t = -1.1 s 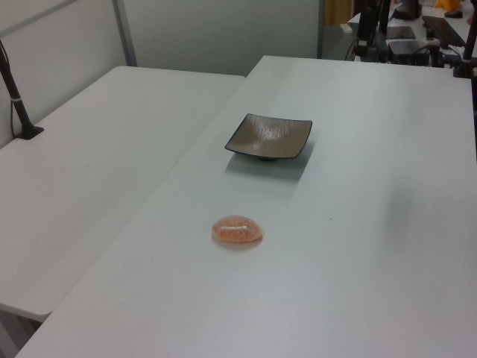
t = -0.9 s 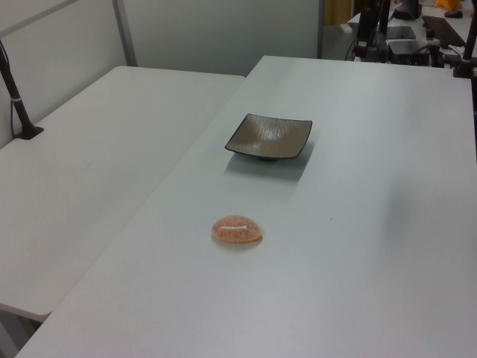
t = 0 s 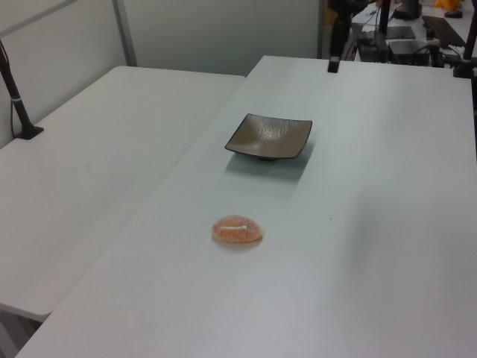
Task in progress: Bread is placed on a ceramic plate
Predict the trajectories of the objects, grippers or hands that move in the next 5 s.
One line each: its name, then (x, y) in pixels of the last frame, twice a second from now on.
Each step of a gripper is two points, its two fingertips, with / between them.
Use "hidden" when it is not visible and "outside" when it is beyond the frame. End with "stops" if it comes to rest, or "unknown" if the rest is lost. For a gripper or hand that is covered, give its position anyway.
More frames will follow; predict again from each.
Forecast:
oval bread roll: (237, 230) (237, 230) (237, 230) (237, 230) (237, 230) (237, 231) (235, 231) (238, 208) (271, 145) (309, 86) (304, 82)
gripper: (335, 59)/(331, 73) (274, 99)/(262, 113) (240, 161)/(229, 178) (234, 210)/(224, 234) (234, 214)/(226, 240) (235, 218)/(227, 243) (232, 226)/(228, 238) (229, 215)/(227, 220) (261, 143)/(258, 147) (308, 85)/(308, 88) (312, 74)/(312, 77)

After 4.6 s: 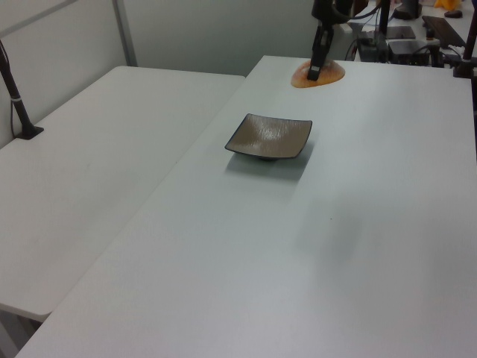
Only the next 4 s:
oval bread roll: (317, 74) (300, 85) (283, 100) (270, 122) (265, 136) (266, 140) stops
gripper: (312, 78)/(311, 81) (305, 78)/(305, 80) (278, 102)/(277, 105) (265, 123)/(263, 126) (263, 135)/(261, 141) (266, 134)/(260, 146) (264, 121)/(256, 135) (301, 64)/(292, 73) (371, 34)/(364, 40)

